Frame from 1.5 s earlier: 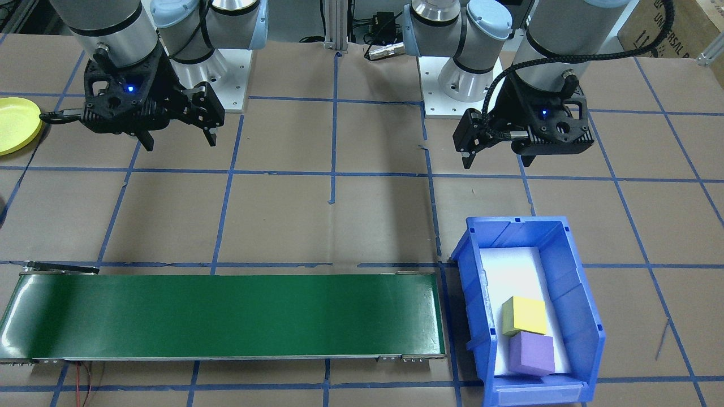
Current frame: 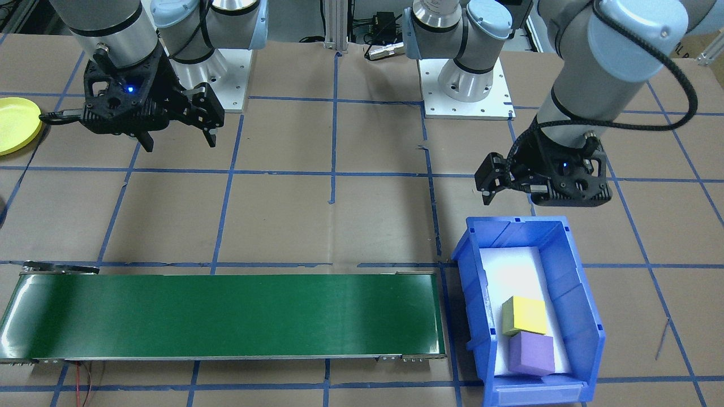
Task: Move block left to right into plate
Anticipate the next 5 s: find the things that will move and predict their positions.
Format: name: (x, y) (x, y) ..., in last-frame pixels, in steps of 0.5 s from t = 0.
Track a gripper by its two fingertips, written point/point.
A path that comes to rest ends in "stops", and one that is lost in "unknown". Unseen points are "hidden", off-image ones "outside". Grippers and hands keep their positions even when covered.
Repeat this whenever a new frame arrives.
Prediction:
yellow block: (525, 317) (525, 317) (525, 317) (525, 317) (525, 317) (519, 313) (495, 298) (470, 283) (439, 296) (414, 305) (400, 304)
right gripper: (486, 205)/(539, 203) (500, 254)/(549, 257) (512, 302)/(560, 310) (510, 309)/(555, 315) (508, 316)/(549, 320) (501, 317)/(540, 319) (476, 296)/(517, 298) (451, 275)/(494, 276) (421, 291)/(461, 294) (399, 300)/(439, 305) (396, 289)/(442, 295)

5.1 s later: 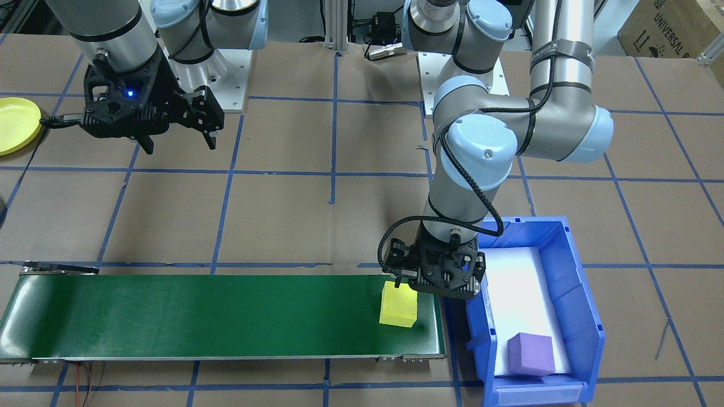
yellow block: (398, 304) (381, 304) (364, 304) (346, 304) (327, 304) (309, 304) (291, 305) (272, 305) (254, 305) (235, 306) (216, 306)
purple block: (531, 353) (531, 353) (531, 353) (531, 353) (531, 353) (532, 352) (534, 348) (486, 328) (438, 307) (411, 301) (399, 304)
left gripper: (149, 154)/(213, 149) (126, 168)/(191, 164) (103, 182)/(169, 179) (98, 221)/(161, 216) (93, 259)/(152, 253) (90, 290)/(145, 282) (92, 292)/(147, 283) (89, 297)/(141, 289) (86, 301)/(136, 295) stops
right gripper: (396, 287)/(442, 294) (460, 302)/(509, 307) (523, 316)/(573, 320) (518, 330)/(567, 334) (513, 343)/(560, 349) (511, 355)/(556, 360) (515, 356)/(555, 357) (467, 333)/(507, 336) (420, 311)/(458, 314) (394, 302)/(433, 306) (389, 295)/(431, 301)

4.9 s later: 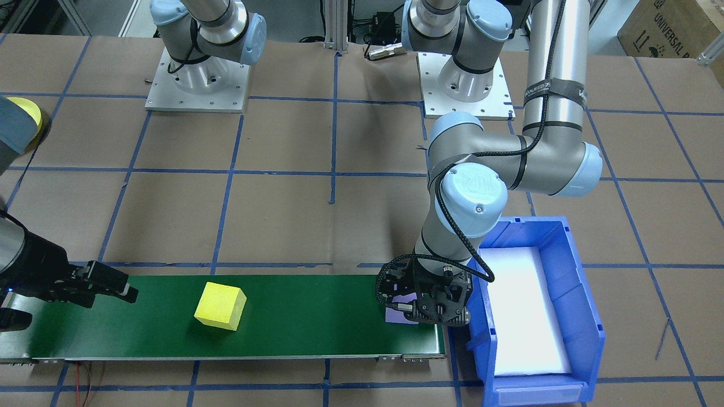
yellow block: (219, 306) (201, 306) (183, 306) (165, 306) (147, 306) (128, 306) (99, 295) (65, 279) (21, 224) hidden hidden
purple block: (402, 304) (385, 304) (368, 303) (350, 303) (332, 303) (314, 303) (296, 303) (278, 304) (260, 304) (242, 304) (224, 304)
left gripper: (88, 305)/(136, 300) (89, 305)/(136, 300) (90, 305)/(137, 301) (93, 306)/(137, 304) (98, 309)/(138, 308) (102, 311)/(139, 313) (85, 300)/(117, 303) (56, 282)/(83, 285) outside outside outside
right gripper: (387, 304)/(428, 310) (403, 247)/(451, 253) (418, 191)/(475, 195) (433, 160)/(494, 164) (447, 159)/(509, 163) (460, 159)/(523, 161) stops

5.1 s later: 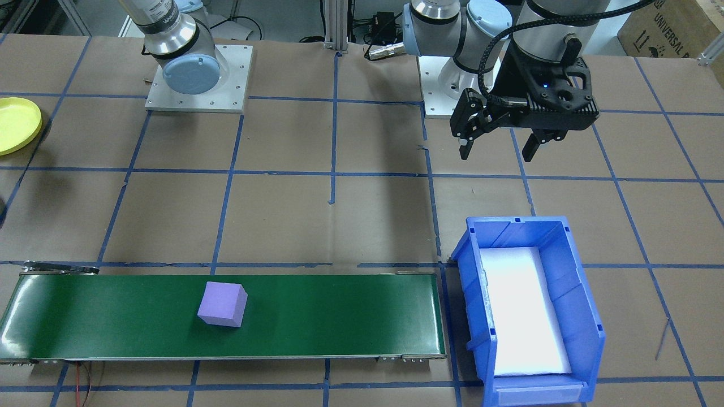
purple block: (222, 304) (203, 304) (184, 304) (166, 304) (148, 304) (130, 304) (111, 304) (92, 302) (69, 296) (46, 289) (34, 285)
left gripper: outside outside outside outside outside outside outside (52, 295)/(78, 304) (44, 289)/(69, 298) (36, 283)/(60, 293) (32, 279)/(55, 289)

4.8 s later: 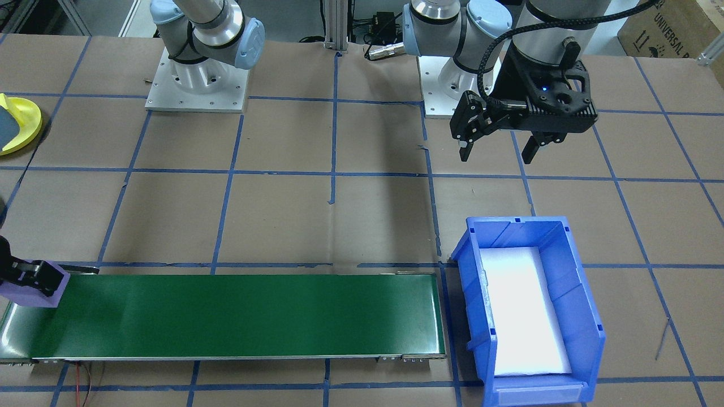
left gripper: (32, 279)/(55, 289) outside outside outside outside outside outside outside (113, 132)/(181, 130) (122, 133)/(189, 133) (133, 135)/(198, 136)

